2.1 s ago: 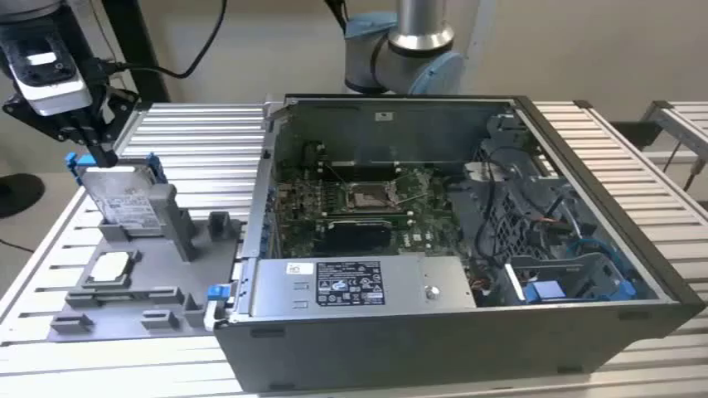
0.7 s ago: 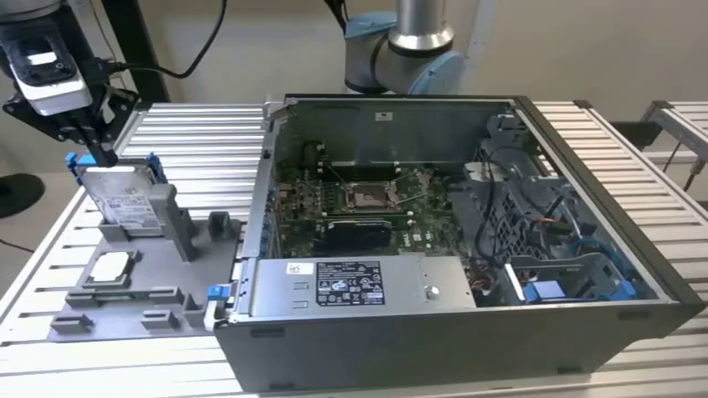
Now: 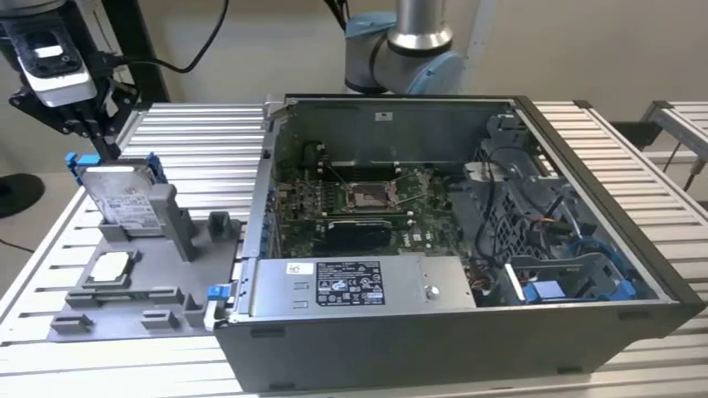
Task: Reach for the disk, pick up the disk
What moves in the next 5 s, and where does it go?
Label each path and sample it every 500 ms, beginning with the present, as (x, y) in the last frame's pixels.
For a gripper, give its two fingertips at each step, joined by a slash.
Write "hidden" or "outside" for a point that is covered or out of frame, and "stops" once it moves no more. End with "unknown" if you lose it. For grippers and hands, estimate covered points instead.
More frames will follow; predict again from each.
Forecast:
black two-finger gripper: (107, 158)/(115, 156) (103, 153)/(110, 150) (93, 151)/(101, 149) (81, 151)/(90, 149) (78, 151)/(87, 149) (76, 151)/(85, 149) stops

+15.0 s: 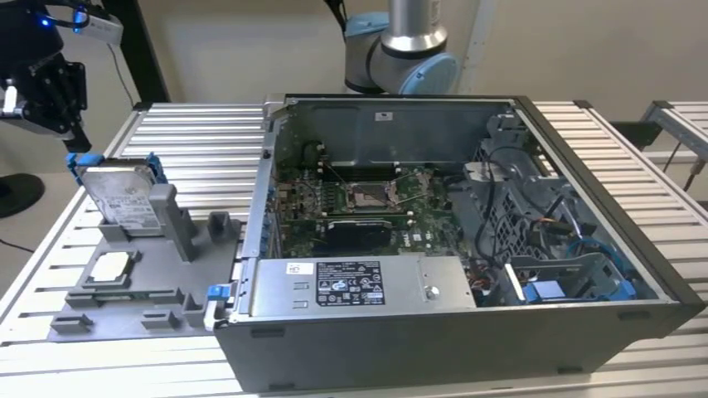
black two-finger gripper: (80, 153)/(82, 148) (77, 154)/(83, 147) (73, 156)/(85, 143) (68, 160)/(88, 137) (67, 162)/(90, 135) (68, 163)/(92, 137) (72, 167)/(94, 141) (76, 171)/(97, 145) (80, 176)/(101, 150) (84, 181)/(104, 154) (88, 186)/(107, 159)

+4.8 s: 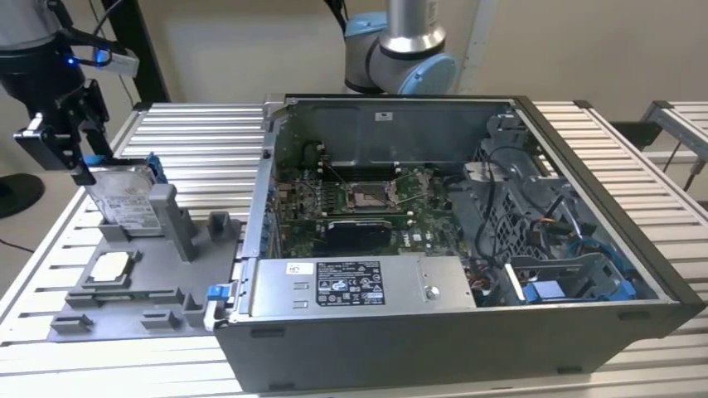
black two-finger gripper: (86, 184)/(106, 157) (89, 189)/(109, 162) (93, 194)/(113, 167) (96, 199)/(116, 171) (98, 203)/(118, 176) (101, 208)/(121, 180) (102, 209)/(121, 181) (103, 210)/(122, 183) (103, 211)/(122, 184) stops

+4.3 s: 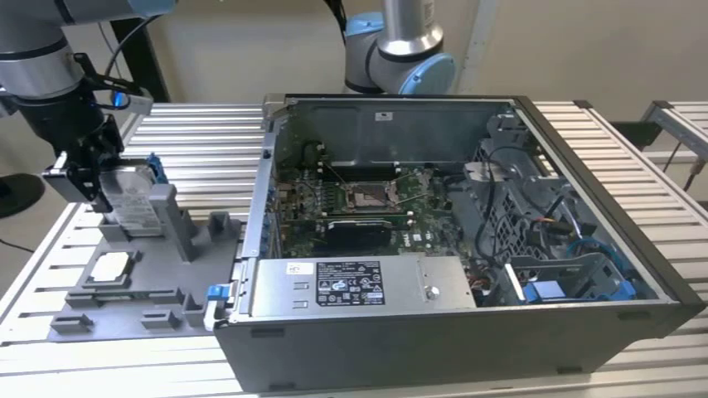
black two-finger gripper: (104, 211)/(123, 185) (105, 209)/(120, 187) (106, 208)/(118, 190) (107, 206)/(116, 192) (108, 205)/(114, 195) (108, 205)/(114, 195) (108, 205)/(114, 195) (108, 204)/(114, 194) (107, 202)/(112, 192) (105, 199)/(110, 189) (103, 197)/(109, 187)

